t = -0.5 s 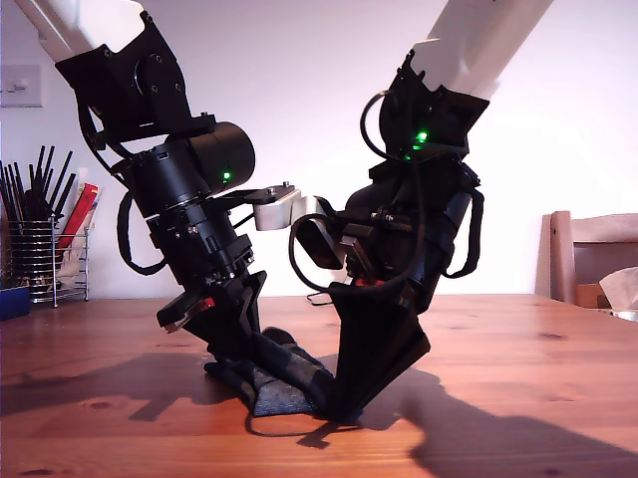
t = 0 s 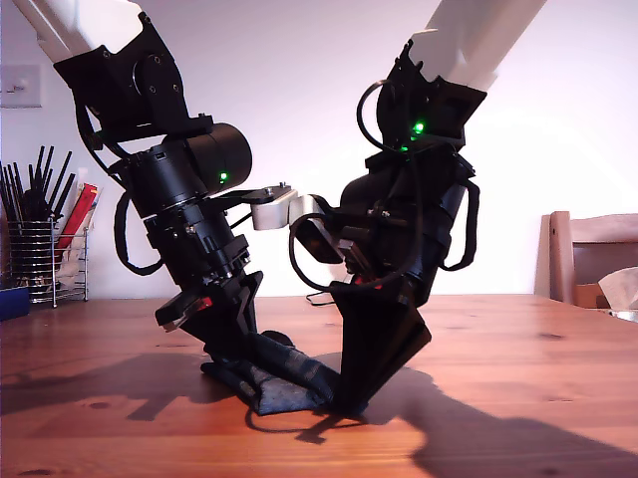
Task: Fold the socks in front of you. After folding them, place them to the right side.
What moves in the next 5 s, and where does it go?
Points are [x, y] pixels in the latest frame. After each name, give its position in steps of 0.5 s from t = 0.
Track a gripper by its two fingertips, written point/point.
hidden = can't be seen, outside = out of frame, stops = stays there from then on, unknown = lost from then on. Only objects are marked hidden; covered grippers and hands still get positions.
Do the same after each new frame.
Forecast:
dark blue patterned socks: [282, 381] [282, 371] [281, 361] [281, 369] [281, 377] [281, 384] [297, 382] [313, 379] [305, 366] [301, 355] [302, 355]
robot's left gripper: [252, 373]/[252, 374] [246, 373]/[245, 374] [241, 374]/[241, 375] [241, 374]/[240, 375] [219, 381]/[219, 382] [247, 408]/[248, 408] [277, 416]/[283, 412] [291, 371]/[310, 361] [273, 360]/[291, 357] [274, 332]/[291, 332] [237, 317]/[246, 317]
robot's right gripper: [349, 418]/[350, 418] [349, 378]/[349, 378] [356, 360]/[361, 360] [356, 358]/[365, 358] [356, 283]/[365, 285] [370, 287]/[379, 289] [380, 287]/[389, 289] [380, 287]/[389, 289] [379, 287]/[389, 289] [380, 287]/[389, 290] [349, 273]/[358, 277]

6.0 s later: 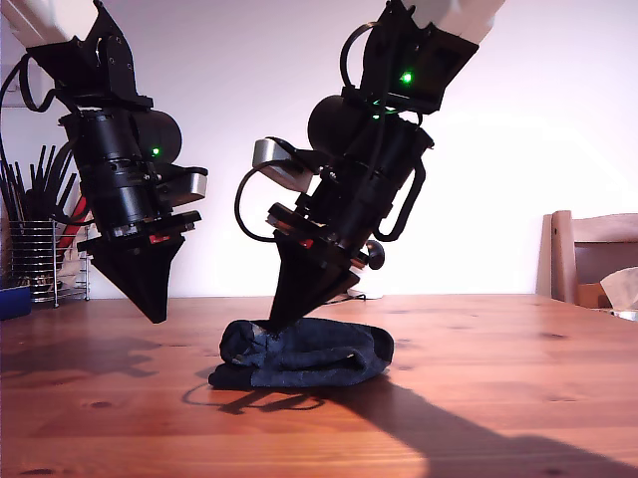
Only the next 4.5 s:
dark blue patterned socks: [303, 355] [310, 352] [322, 349] [397, 352] [516, 358] [572, 360] [583, 358] stops
robot's left gripper: [161, 322]/[162, 322] [178, 321]/[178, 321] [230, 293]/[230, 293] [232, 233]/[233, 233] [215, 189]/[216, 189] [214, 196]/[214, 196] [216, 119]/[217, 119] [159, 32]/[160, 32] outside unknown
robot's right gripper: [270, 330]/[271, 330] [275, 365]/[276, 365] [301, 360]/[302, 360] [353, 356]/[354, 356] [480, 361]/[481, 361] [553, 360]/[555, 360] [471, 207]/[472, 208] [402, 0]/[404, 1] outside unknown

